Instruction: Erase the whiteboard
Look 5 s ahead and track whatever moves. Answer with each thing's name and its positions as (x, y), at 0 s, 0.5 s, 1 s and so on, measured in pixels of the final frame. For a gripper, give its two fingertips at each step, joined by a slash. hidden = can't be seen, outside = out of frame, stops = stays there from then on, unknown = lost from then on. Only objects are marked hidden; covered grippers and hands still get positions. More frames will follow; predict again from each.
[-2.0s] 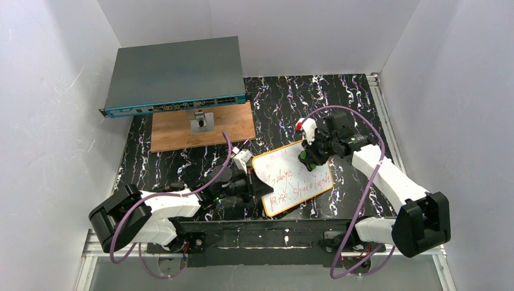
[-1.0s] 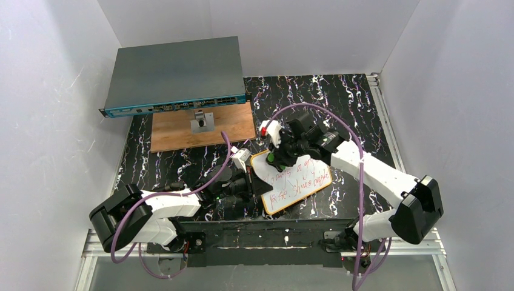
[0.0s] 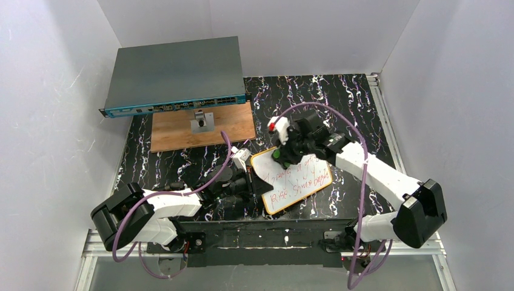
green and black eraser: (281, 158) (299, 147) (298, 147) (295, 152) (289, 161) (293, 163) (295, 165) (290, 168) (288, 162) (286, 165) (290, 152)
robot's right gripper: (280, 157)/(281, 156) (299, 146)/(300, 145) (279, 158)/(279, 156) (312, 140)/(313, 139) (288, 160)/(289, 159) (293, 169)/(293, 168) (291, 167)/(291, 165) (298, 159)/(298, 158) (286, 170)/(286, 168) (293, 155)/(294, 153) (294, 155)/(295, 154)

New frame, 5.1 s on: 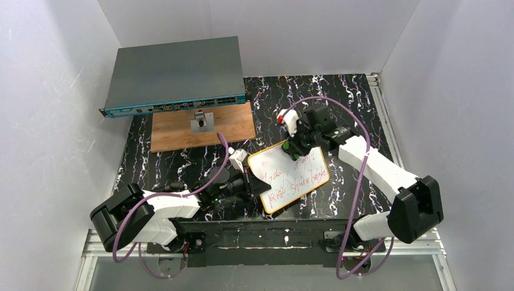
yellow-framed whiteboard: (288, 174) (286, 173) (286, 173) (285, 173) (287, 173) (286, 173) (286, 173) (286, 174) (284, 172) (277, 171) (270, 170)
green and black eraser: (291, 150) (298, 148) (288, 155) (274, 163) (263, 166) (277, 155) (280, 158) (285, 161) (297, 157) (315, 151) (328, 154)
robot's left gripper: (271, 186)/(271, 186) (269, 185)/(269, 186) (268, 185)/(269, 185) (268, 185)/(269, 185) (269, 187)/(270, 187) (269, 186)/(269, 186) (269, 187)/(269, 187) (268, 186)/(269, 186) (264, 186)/(265, 186) (257, 185)/(258, 185) (248, 183)/(249, 183)
robot's right gripper: (289, 150)/(290, 148) (292, 153)/(292, 152) (284, 151)/(285, 150) (283, 153)/(283, 151) (262, 166)/(262, 164) (288, 147)/(288, 146) (272, 169)/(272, 168) (294, 154)/(295, 152) (296, 156)/(297, 155) (317, 150)/(318, 149) (330, 163)/(331, 163)

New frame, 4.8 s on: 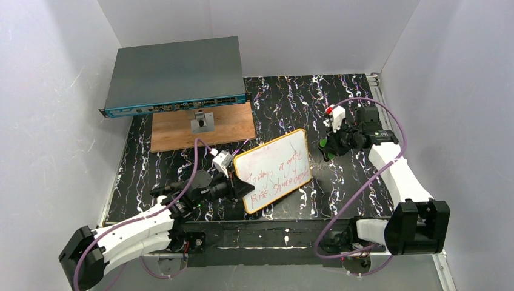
yellow-framed whiteboard: (272, 171) (268, 168) (266, 167) (267, 167) (269, 167) (270, 167) (276, 171) (285, 176) (290, 178) stops
green and black eraser: (325, 149) (332, 160) (337, 166) (337, 164) (344, 162) (349, 162) stops
robot's left gripper: (253, 185)/(254, 185) (248, 183)/(249, 183) (249, 183)/(249, 183) (249, 183)/(250, 183) (250, 183)/(251, 183) (251, 183)/(251, 184) (251, 183)/(252, 183) (257, 187)/(258, 188) (261, 186)/(261, 187) (257, 179)/(264, 192) (262, 160)/(269, 180)
robot's right gripper: (325, 149)/(326, 148) (331, 165)/(332, 165) (327, 169)/(338, 166) (327, 166)/(340, 161) (336, 164)/(352, 160) (345, 166)/(362, 162) (337, 153)/(353, 147) (315, 164)/(318, 147) (300, 166)/(296, 149) (297, 165)/(297, 165) (295, 166)/(295, 166)

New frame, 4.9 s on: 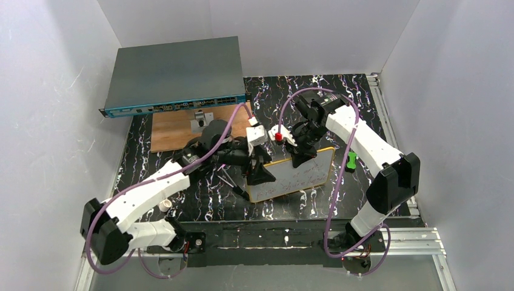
yellow-framed whiteboard: (290, 174) (292, 177) (292, 178) (287, 178) (283, 180) (282, 182) (278, 182) (274, 178) (272, 172) (273, 170) (277, 163)
green and black eraser: (351, 162) (351, 162) (351, 162) (351, 162) (351, 162) (351, 162) (351, 162) (351, 162) (351, 162) (353, 161) (342, 156)
robot's left gripper: (271, 160)/(275, 178) (271, 172)/(272, 176) (270, 172)/(270, 174) (263, 173)/(264, 174) (259, 173)/(260, 175) (269, 172)/(270, 176) (266, 175)/(267, 176) (261, 171)/(261, 172) (262, 165)/(263, 166) (263, 164)/(264, 165) (267, 154)/(268, 155)
robot's right gripper: (293, 166)/(293, 166) (295, 167)/(295, 167) (295, 168)/(295, 168) (291, 166)/(290, 161) (298, 163)/(298, 163) (298, 163)/(298, 163) (301, 156)/(300, 143) (331, 156)/(345, 146) (346, 159)/(361, 158) (352, 159)/(356, 159) (339, 149)/(339, 149)

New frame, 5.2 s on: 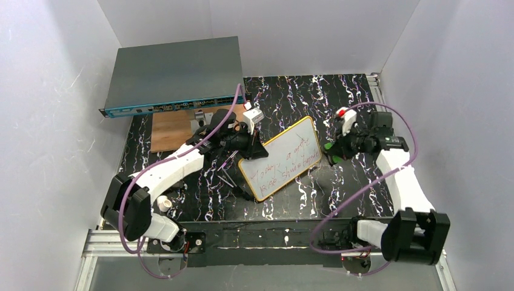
green and black eraser: (333, 153) (306, 164) (284, 172) (274, 177) (276, 181) (278, 184) (277, 184) (277, 184) (276, 185) stops
robot's left gripper: (268, 153)/(268, 154) (271, 153)/(272, 154) (274, 156)/(274, 156) (272, 156)/(273, 157) (271, 157)/(272, 158) (276, 156)/(277, 157) stops
robot's right gripper: (330, 150)/(330, 150) (293, 169)/(293, 169) (277, 175)/(277, 175) (266, 182)/(266, 182) (275, 169)/(275, 169) (274, 181)/(274, 181) (275, 182)/(275, 182) (278, 174)/(278, 174) (281, 189)/(281, 189) (279, 179)/(279, 179) (273, 186)/(273, 186)

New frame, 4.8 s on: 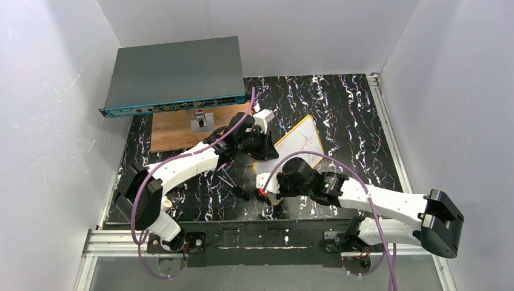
yellow-framed whiteboard: (288, 160) (289, 161) (289, 161) (290, 162) (293, 166) (295, 170) (294, 169) (295, 172) (294, 170) stops
green and black eraser: (275, 187) (276, 189) (276, 192) (276, 194) (276, 192) (275, 192) (274, 188) (277, 193) (285, 183) (283, 191) (288, 178)
robot's right gripper: (276, 183)/(276, 183) (274, 179)/(274, 179) (276, 181)/(276, 181) (276, 187)/(276, 187) (276, 173)/(276, 173) (273, 189)/(273, 189) (274, 179)/(274, 179) (272, 194)/(272, 194) (285, 169)/(285, 169) (278, 185)/(278, 185) (287, 167)/(287, 167)

